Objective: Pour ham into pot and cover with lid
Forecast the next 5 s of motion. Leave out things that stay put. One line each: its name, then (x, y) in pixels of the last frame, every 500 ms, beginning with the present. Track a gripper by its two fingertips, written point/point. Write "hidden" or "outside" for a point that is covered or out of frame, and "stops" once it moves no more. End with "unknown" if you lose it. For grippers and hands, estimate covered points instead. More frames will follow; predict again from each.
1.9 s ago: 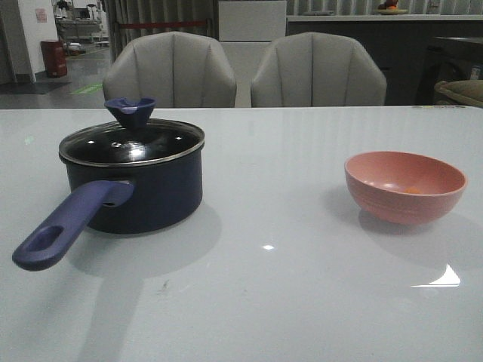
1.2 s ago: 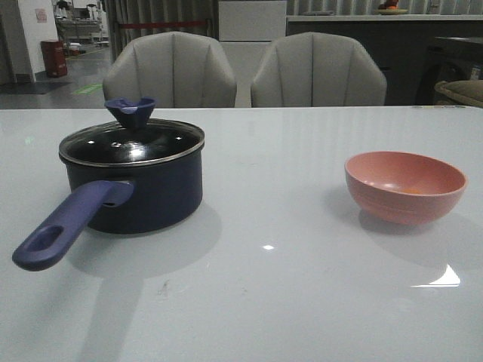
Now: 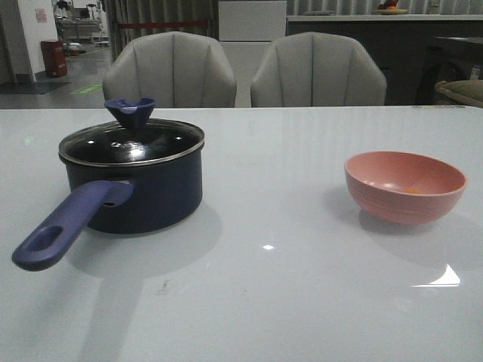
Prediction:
glass lid with blue knob: (131, 137) (131, 137) (131, 137) (131, 137) (131, 137) (131, 137) (131, 137) (131, 137) (131, 135) (102, 96) (56, 138)
left gripper: outside outside outside outside (0, 53)/(60, 50) (74, 78)/(139, 77) (98, 104)/(163, 103) (105, 121)/(165, 120) (103, 118)/(164, 117) (77, 77)/(139, 78) outside

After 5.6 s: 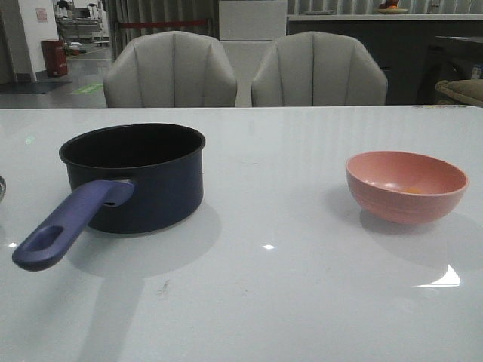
glass lid with blue knob: (1, 188) (5, 211) (5, 216) stops
pink bowl: (406, 187) (406, 187) (406, 187) (406, 187) (406, 187) (406, 187) (406, 187) (406, 187) (406, 187) (406, 187) (374, 158)
orange ham slices: (411, 194) (411, 194) (411, 194) (411, 194) (411, 194) (411, 194) (411, 194) (411, 194) (411, 194) (411, 194) (375, 165)
right gripper: outside outside outside outside outside outside outside outside (473, 138)/(481, 140) (441, 190)/(481, 195) (405, 159)/(425, 159)

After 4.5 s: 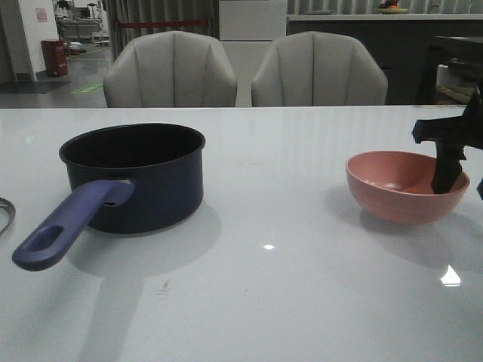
pink bowl: (406, 187) (372, 156) (236, 60) (145, 66) (134, 40) (137, 52) (134, 67) (117, 51) (115, 20) (246, 53) (347, 132)
orange ham slices: (411, 194) (374, 164) (241, 71) (147, 84) (136, 71) (153, 91) hidden hidden hidden hidden hidden
right gripper: (439, 192)/(481, 198) (404, 158)/(423, 157) (272, 62)/(291, 62) (185, 70)/(203, 68) (171, 39)/(193, 42) (139, 57)/(148, 47) (138, 96)/(148, 83) (115, 63)/(124, 49) (159, 7)/(180, 3) (278, 46)/(300, 43) (374, 131)/(394, 129)

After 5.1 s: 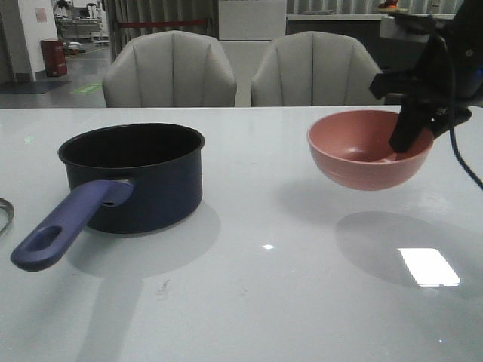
pink bowl: (370, 149) (362, 185) (360, 189) stops
right gripper: (396, 150)/(416, 149) (387, 165)/(415, 163) (386, 142)/(424, 141) outside outside outside outside outside outside outside outside

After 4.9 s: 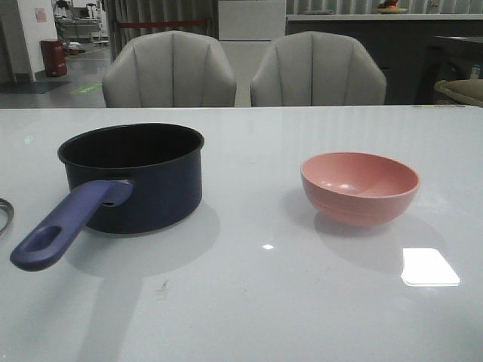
glass lid with blue knob: (5, 216) (4, 215) (3, 210) (2, 191) (41, 159) (92, 124) (121, 129) (124, 136) stops
left gripper: outside outside outside outside outside (82, 90)/(140, 87) (94, 110)/(150, 107) (97, 117)/(155, 112) (87, 81)/(141, 78) (42, 12)/(86, 10) outside

